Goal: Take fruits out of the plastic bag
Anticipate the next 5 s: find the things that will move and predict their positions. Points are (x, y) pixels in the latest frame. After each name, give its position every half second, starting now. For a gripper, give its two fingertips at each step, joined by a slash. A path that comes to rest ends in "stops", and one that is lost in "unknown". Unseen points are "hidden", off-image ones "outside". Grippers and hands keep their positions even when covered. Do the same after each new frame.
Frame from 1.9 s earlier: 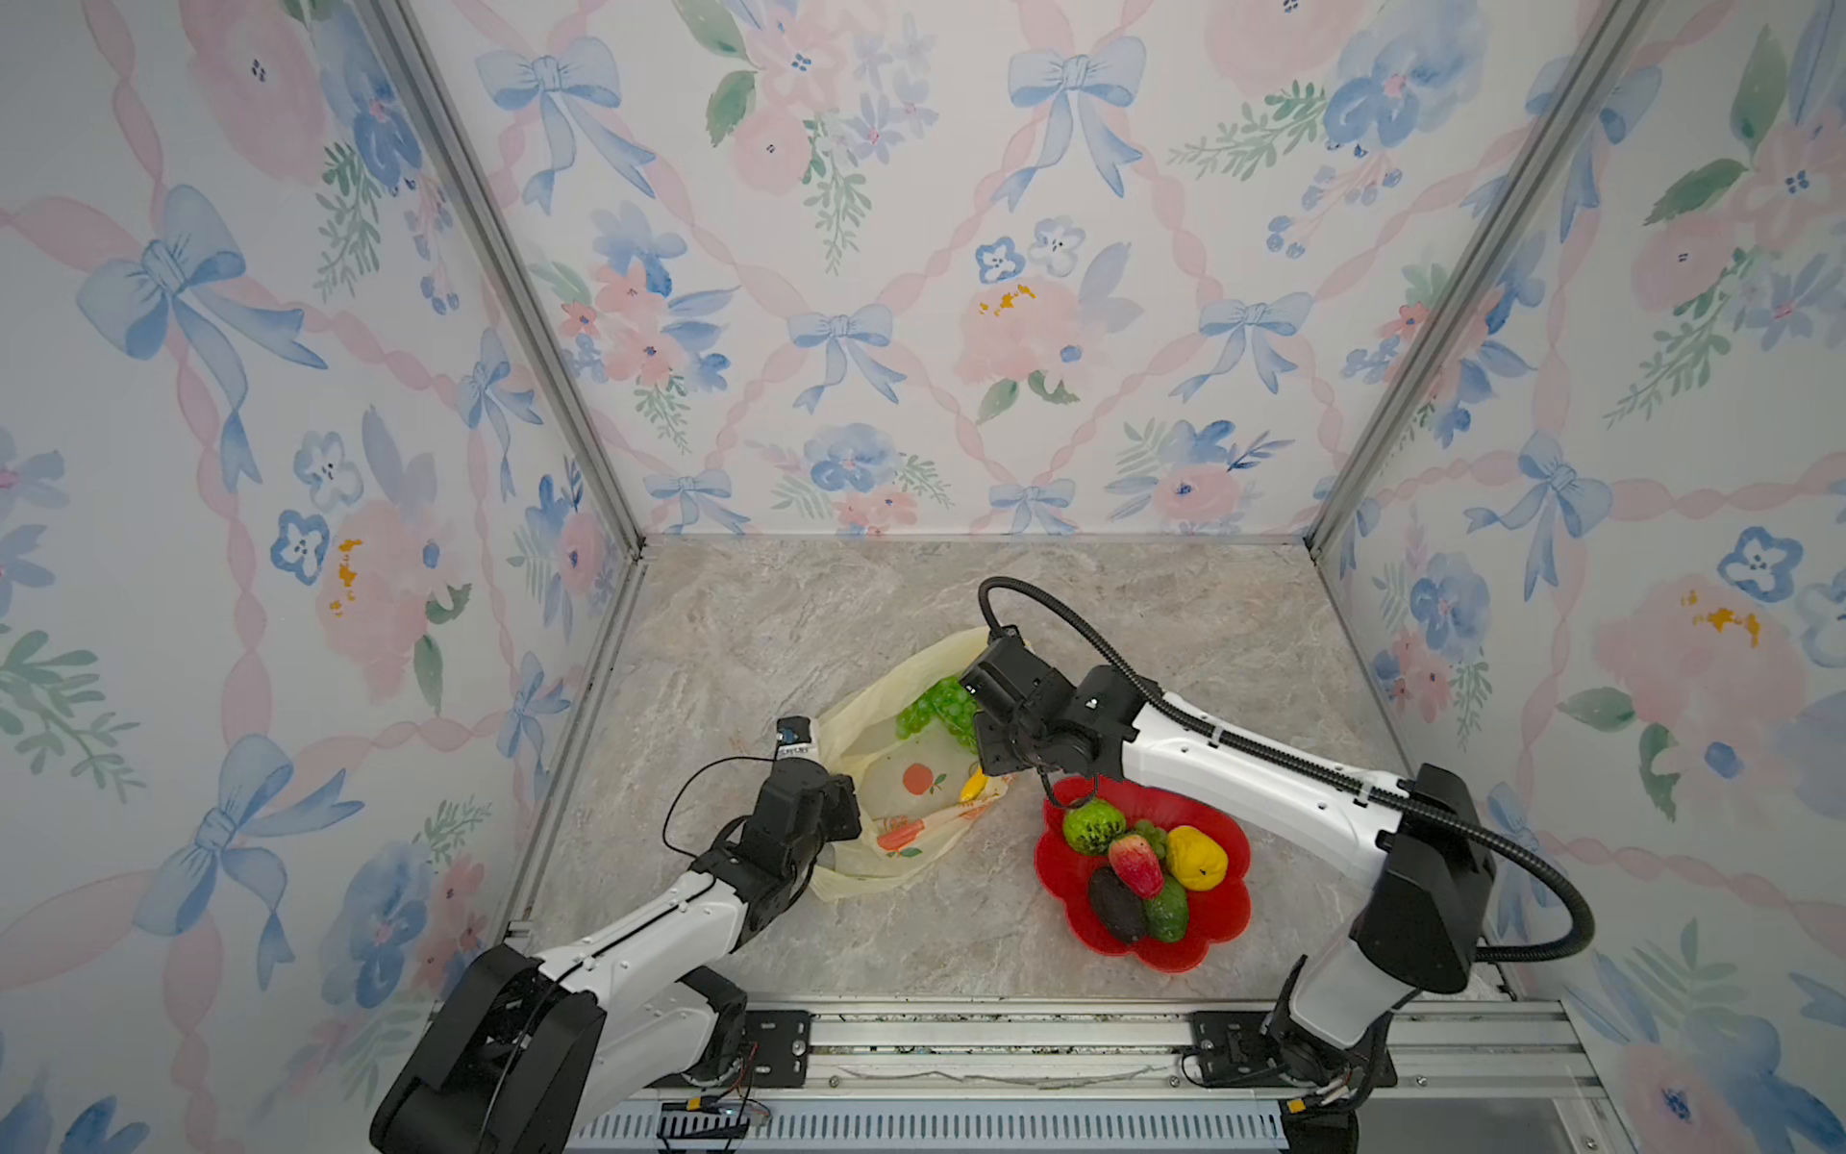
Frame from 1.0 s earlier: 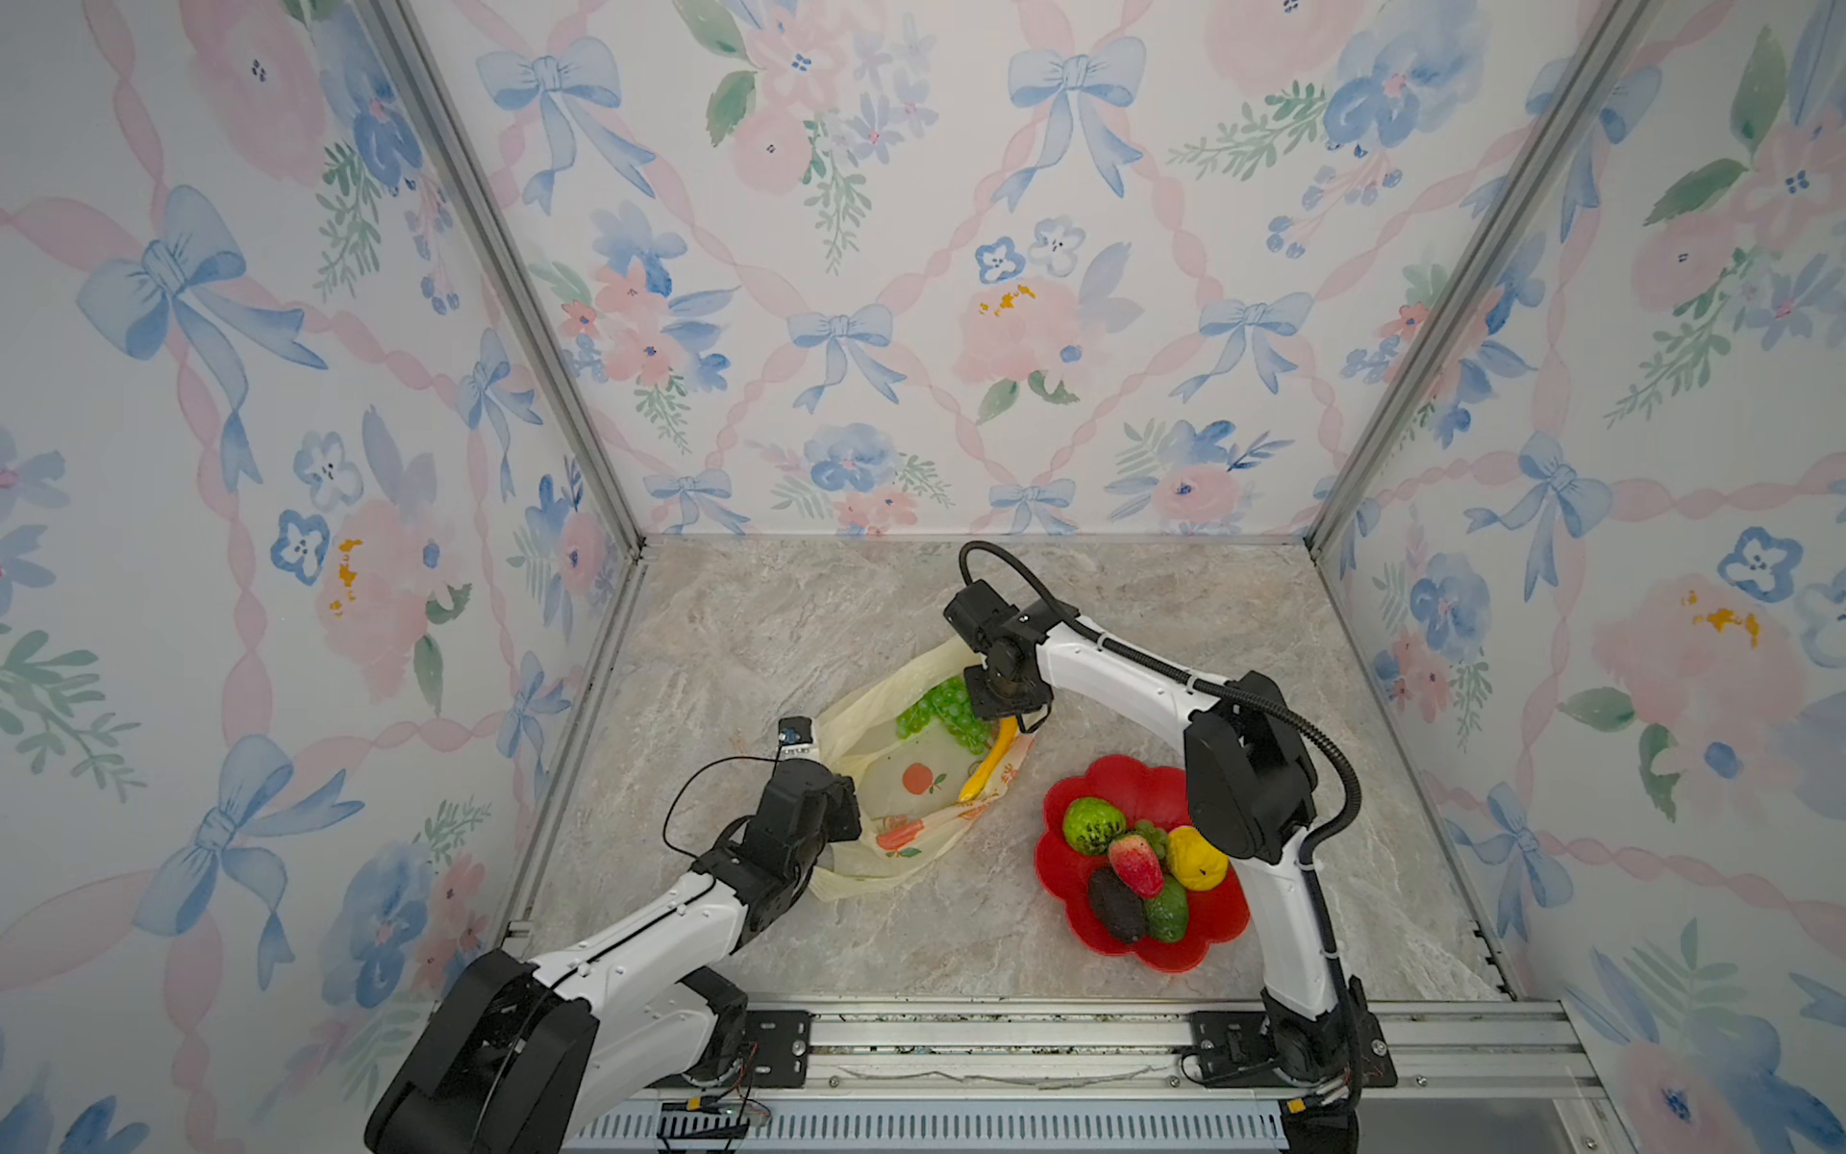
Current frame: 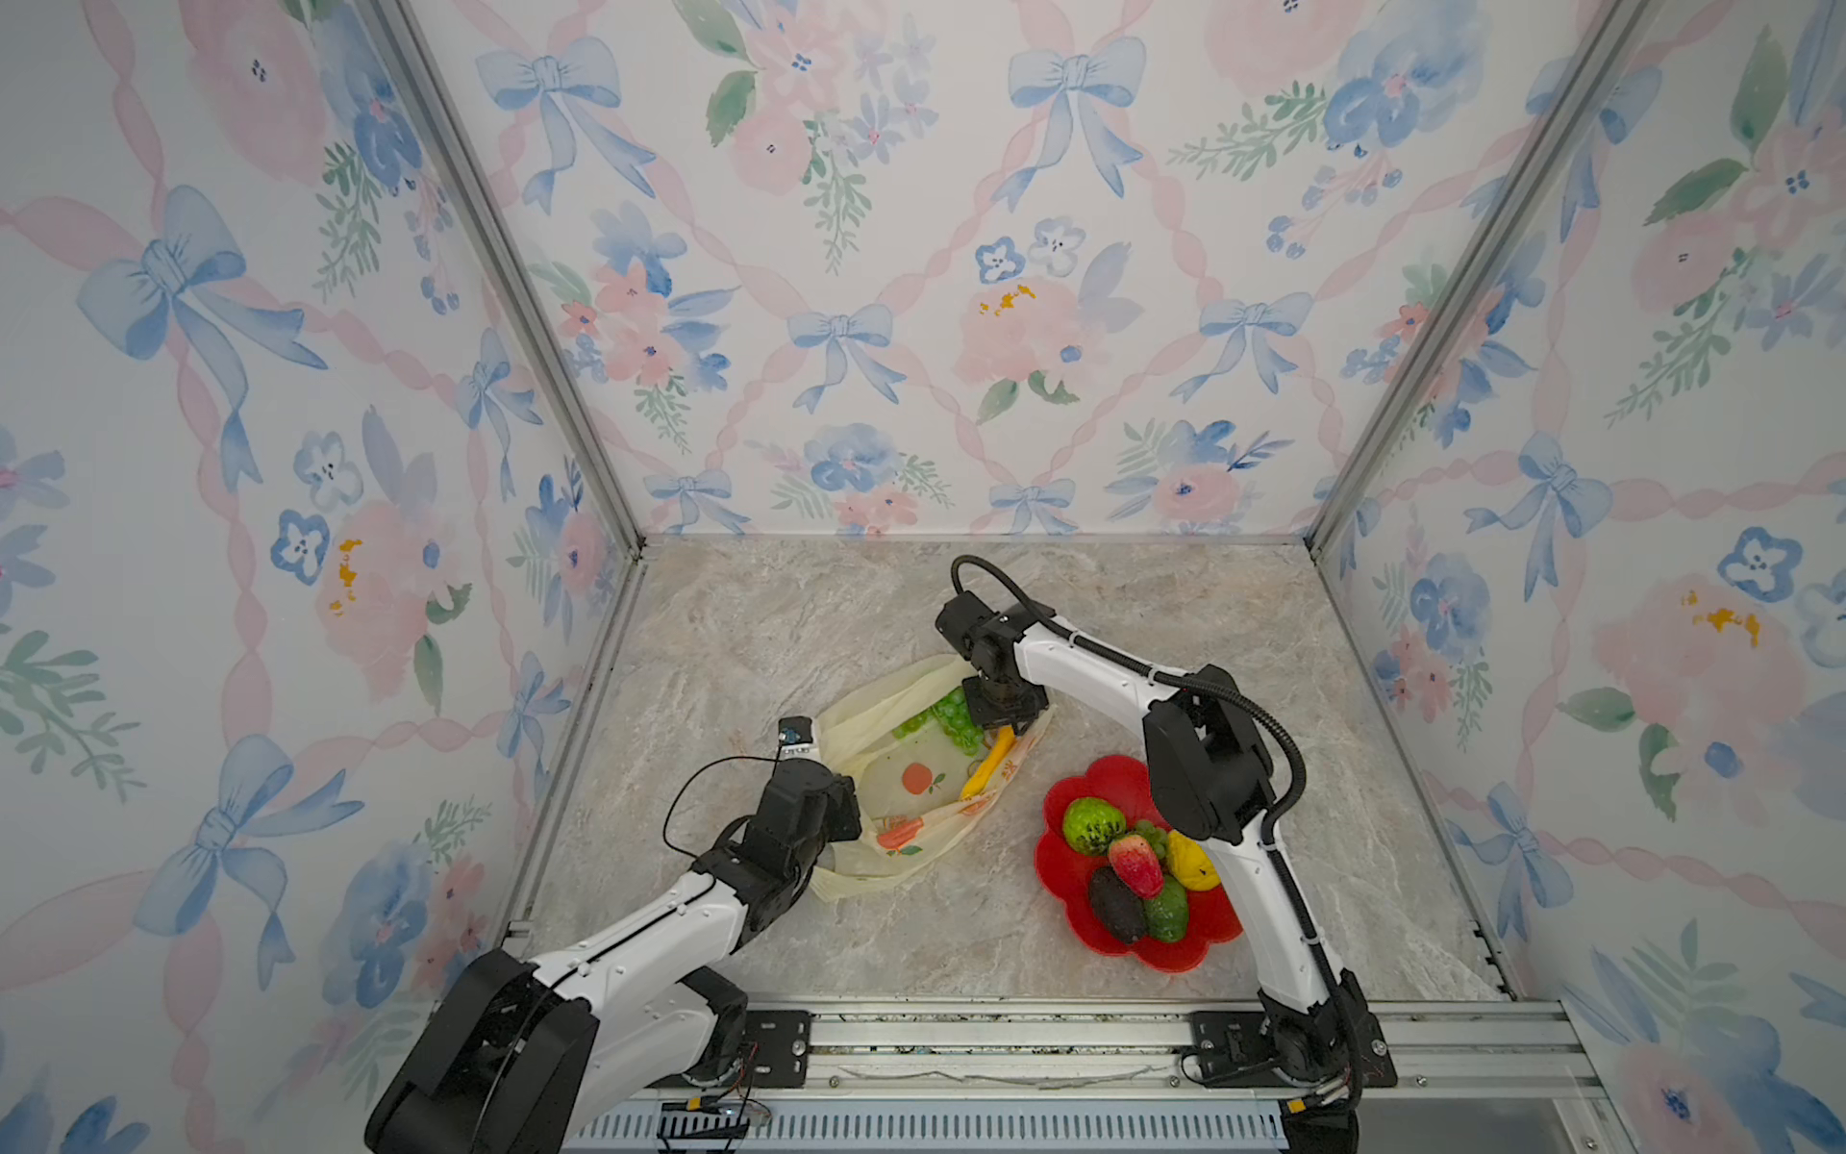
yellow banana: (989, 762) (986, 759) (979, 762) (1006, 791) (1105, 847) (1211, 904) (1205, 915) (1194, 916) (1190, 914) (1195, 911) (1203, 899)
robot's right gripper: (995, 719)/(1015, 714) (993, 716)/(1008, 712) (979, 706)/(994, 702) (999, 728)/(1016, 724) (1137, 791)/(1156, 789) (1241, 850)/(1262, 855) (1240, 867)/(1261, 873) (1228, 869)/(1247, 874) (1208, 867)/(1250, 877) (1211, 857)/(1239, 865) (1200, 842)/(1236, 850)

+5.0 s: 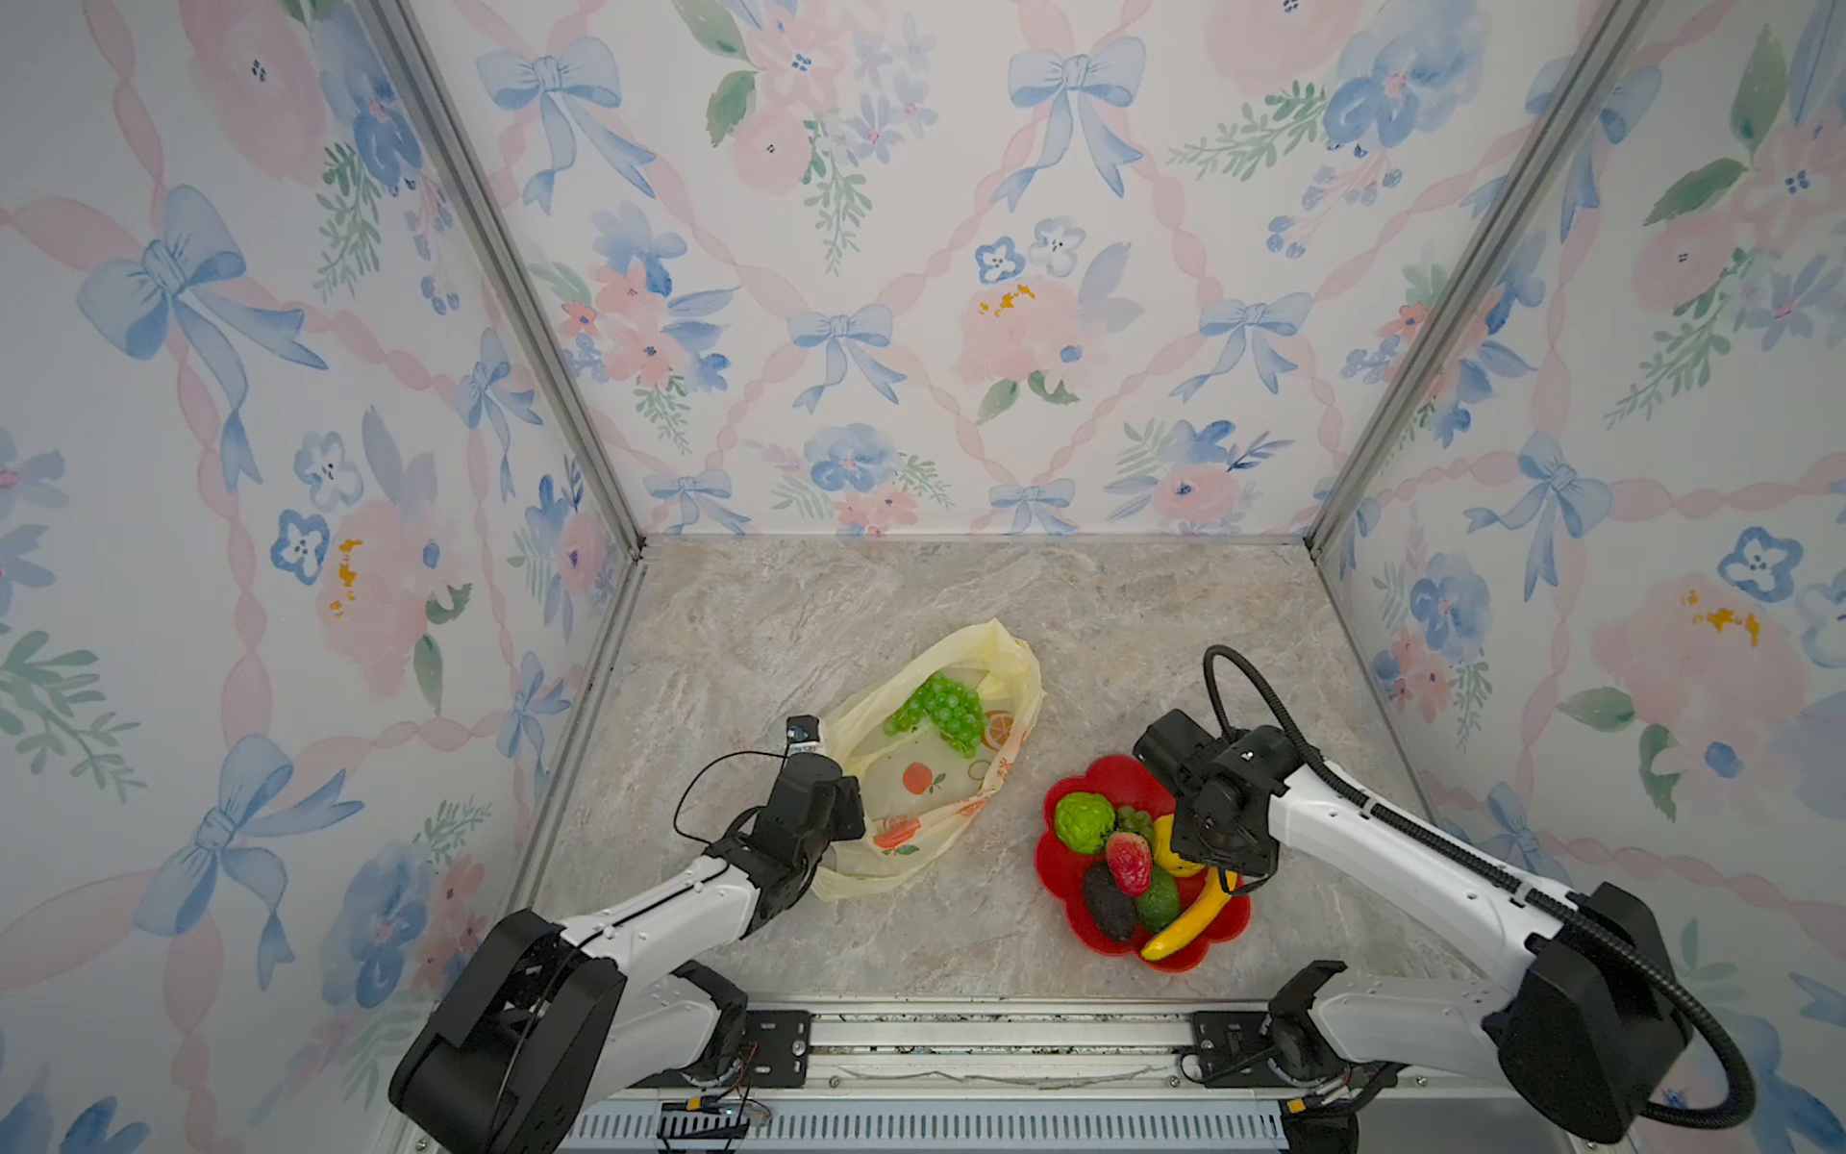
robot's left gripper: (844, 784)/(844, 784) (859, 784)/(860, 784) (881, 784)/(881, 784) stops
robot's right gripper: (1202, 848)/(1237, 855) (1068, 758)/(1108, 754) (949, 742)/(980, 731) (933, 734)/(962, 726) (956, 724)/(982, 717) (960, 724)/(999, 713) (960, 724)/(999, 713) (969, 728)/(997, 720) (984, 720)/(999, 716) (985, 713)/(1005, 709) (986, 706)/(1011, 701)

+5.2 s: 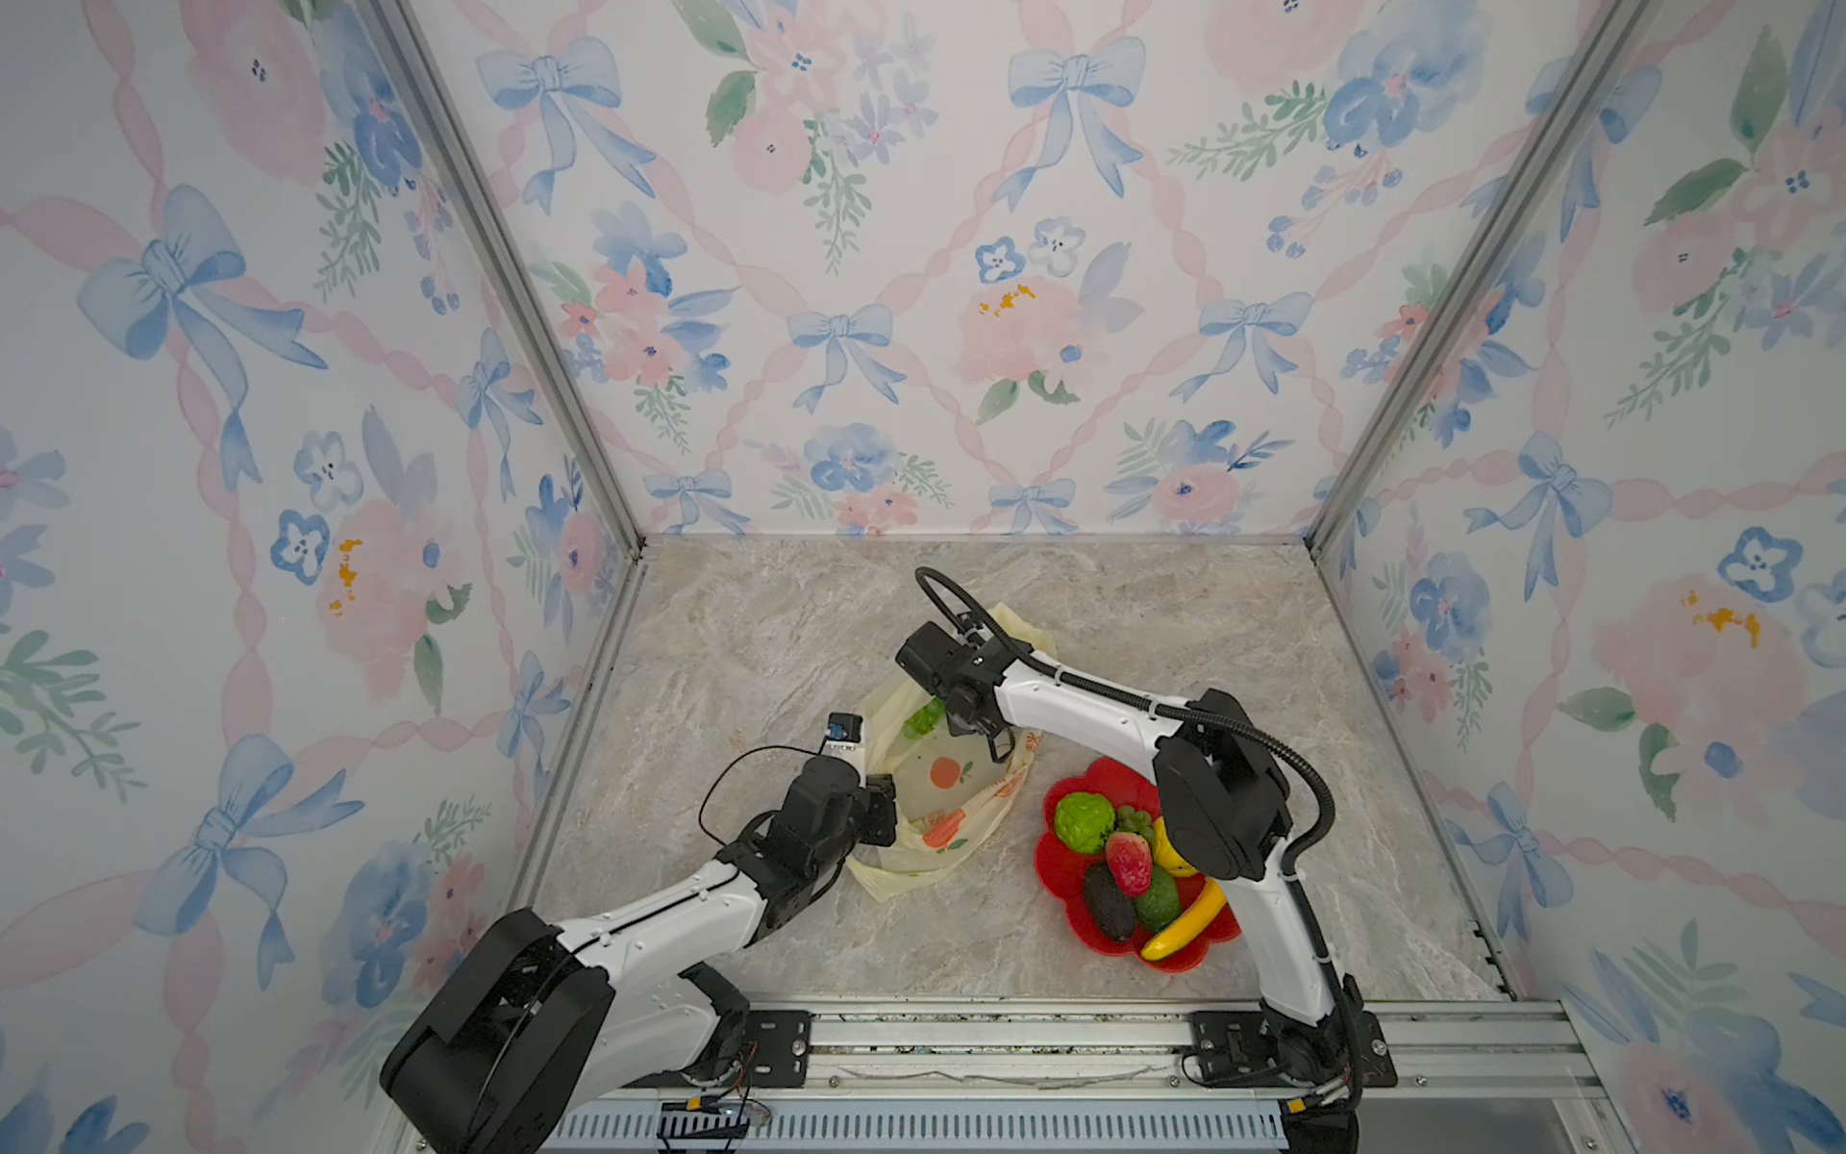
green grape bunch: (943, 704) (946, 701) (951, 703) (967, 709) (992, 706) (1034, 702) (1089, 733) (1118, 776) (1128, 789) (1137, 792) (1143, 795)
robot's right gripper: (984, 703)/(1007, 698) (995, 699)/(1002, 698) (1009, 695)/(1010, 695) (999, 678)/(1000, 678) (999, 652)/(1000, 652) (1035, 649)/(1036, 649) (1104, 685)/(1105, 685) (1128, 727)/(1130, 727) (1104, 733)/(1105, 733) (1170, 758)/(1171, 758) (1203, 786)/(1203, 786)

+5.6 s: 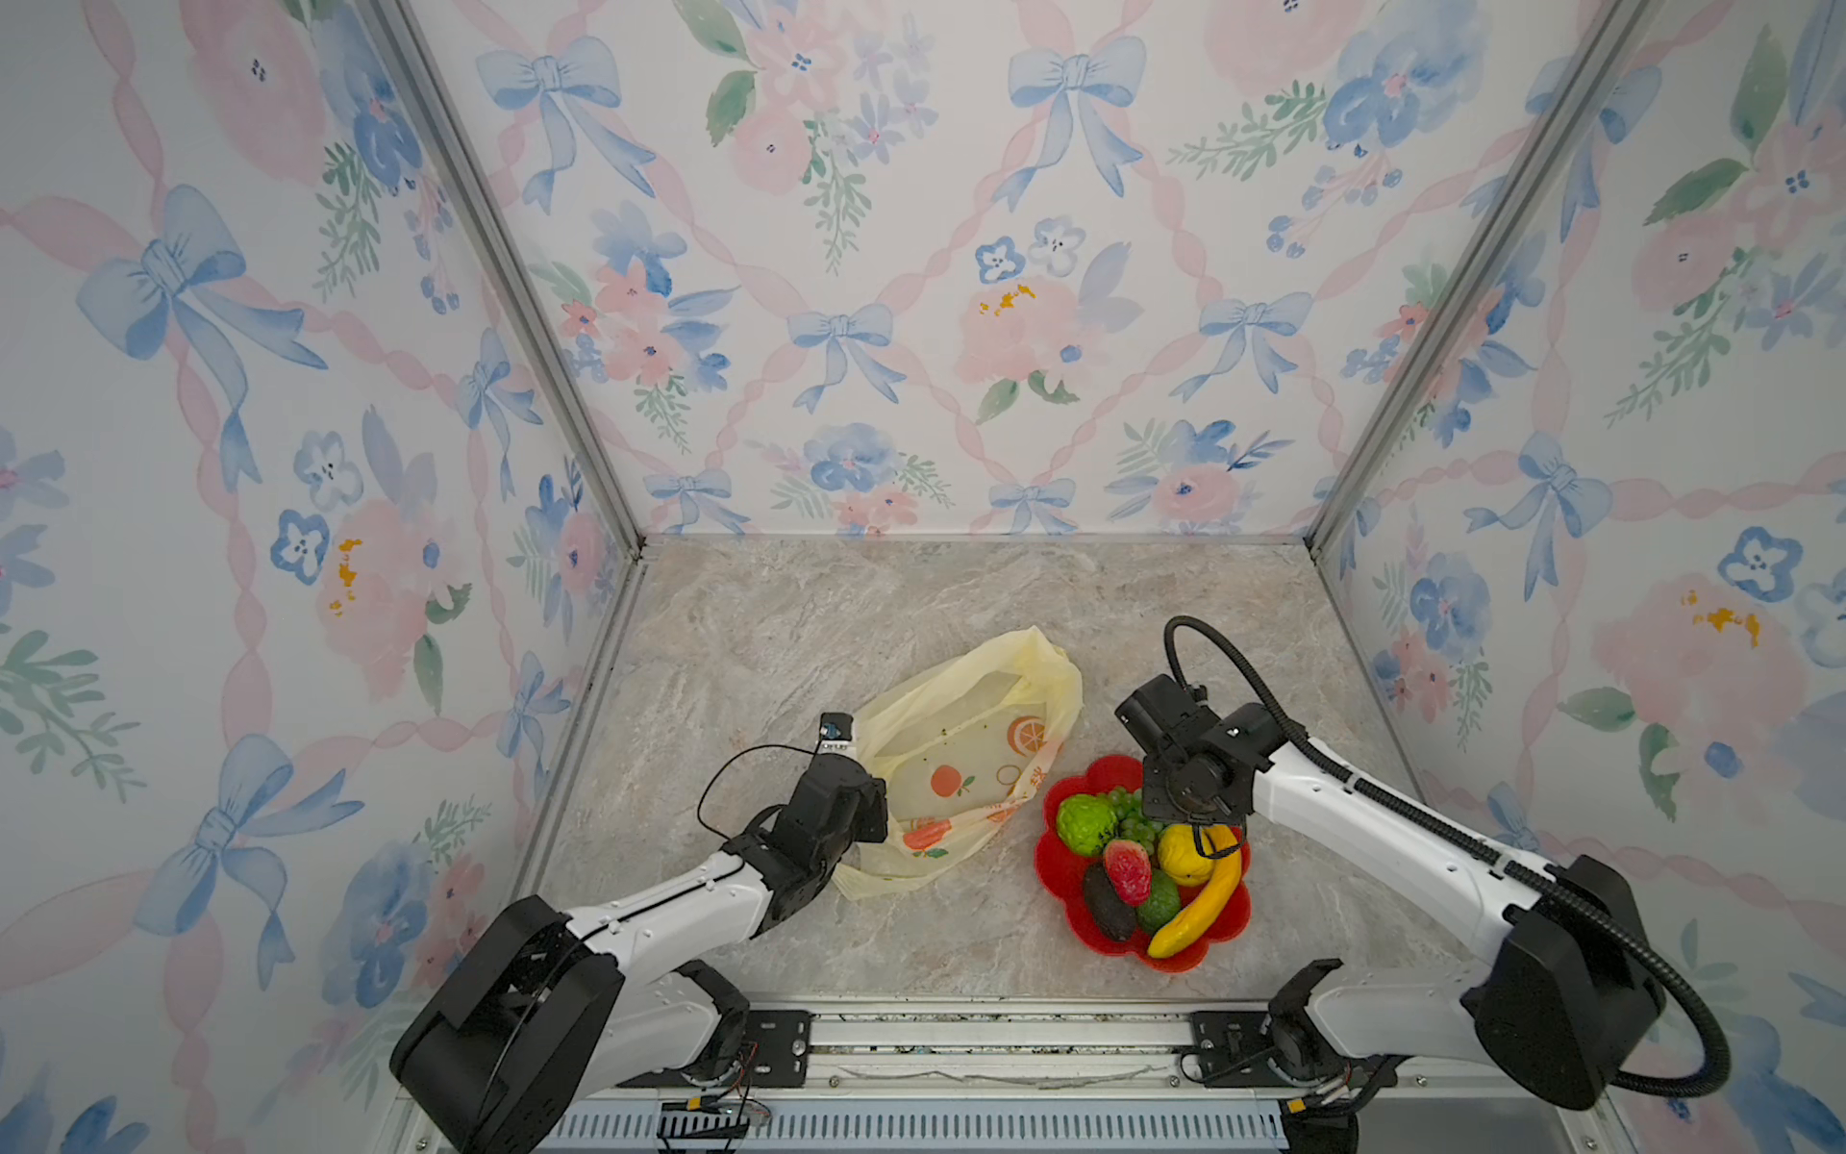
yellow banana: (1209, 894) (1209, 894) (1209, 894) (1209, 894) (1209, 894) (1206, 897) (1161, 871) (1104, 838) (1076, 821) (1066, 814) (1056, 808)
green grape bunch: (1151, 799) (1151, 801) (1152, 801) (1156, 799) (1163, 797) (1170, 796) (1133, 773) (1085, 744) (1061, 730) stops
pale yellow plastic bag: (958, 756) (962, 752) (966, 739) (995, 685) (1040, 614) stops
red flower-shaped bowl: (1142, 863) (1142, 863) (1142, 863) (1142, 863) (1142, 863) (1142, 863) (1104, 835) (1057, 800) (1030, 781) (1021, 774) (1012, 767)
bumpy light green fruit: (1087, 825) (1087, 825) (1087, 825) (1087, 825) (1087, 825) (1087, 823) (1054, 795) (1012, 760) (988, 743) (980, 735) (972, 727)
red-pink fruit: (1128, 871) (1128, 871) (1128, 871) (1128, 871) (1128, 871) (1128, 871) (1089, 841) (1040, 804) (1012, 783) (1000, 775) (989, 767)
yellow lemon: (1186, 854) (1186, 854) (1186, 854) (1186, 854) (1186, 854) (1186, 852) (1147, 825) (1100, 791) (1073, 776) (1063, 772) (1053, 767)
dark avocado: (1108, 903) (1108, 903) (1108, 903) (1108, 903) (1108, 903) (1108, 903) (1067, 872) (1017, 833) (988, 812) (977, 804) (966, 796)
dark green lime: (1157, 900) (1157, 900) (1157, 900) (1157, 900) (1157, 900) (1157, 900) (1115, 870) (1063, 833) (1035, 812) (1023, 804) (1012, 796)
robot's left gripper: (871, 781)/(872, 781) (870, 779)/(871, 779) (859, 765)/(859, 765) (905, 660)/(906, 660) (946, 585)/(971, 594) (916, 587)/(976, 599) (871, 655)/(934, 654) (818, 718)/(884, 711) (797, 742)/(864, 732) (746, 727)/(818, 709) (700, 722)/(774, 710)
robot's right gripper: (1179, 801)/(1181, 801) (1155, 770)/(1221, 773) (1087, 737)/(1152, 733) (1162, 725)/(1244, 743) (1206, 817)/(1284, 857) (1199, 848)/(1269, 898) (1169, 847)/(1231, 898) (1098, 803)/(1159, 847) (1035, 764)/(1093, 803) (1076, 768)/(1149, 786) (1210, 709)/(1292, 719)

